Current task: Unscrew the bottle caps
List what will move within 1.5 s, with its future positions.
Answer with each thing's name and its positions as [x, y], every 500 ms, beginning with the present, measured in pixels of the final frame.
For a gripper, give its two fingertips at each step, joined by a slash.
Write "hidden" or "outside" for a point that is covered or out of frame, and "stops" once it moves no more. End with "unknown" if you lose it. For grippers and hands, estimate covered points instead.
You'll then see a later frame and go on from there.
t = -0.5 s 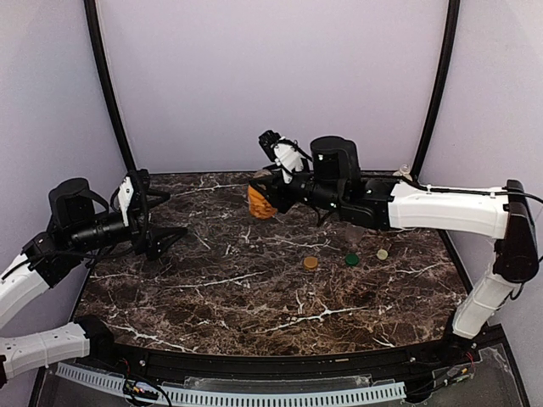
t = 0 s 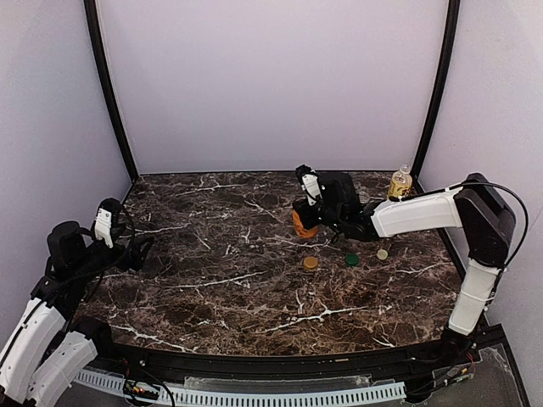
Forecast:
robot's right gripper: [295, 205]/[306, 200] [295, 213]/[306, 209] [288, 220]/[316, 207] [316, 135]/[350, 128]

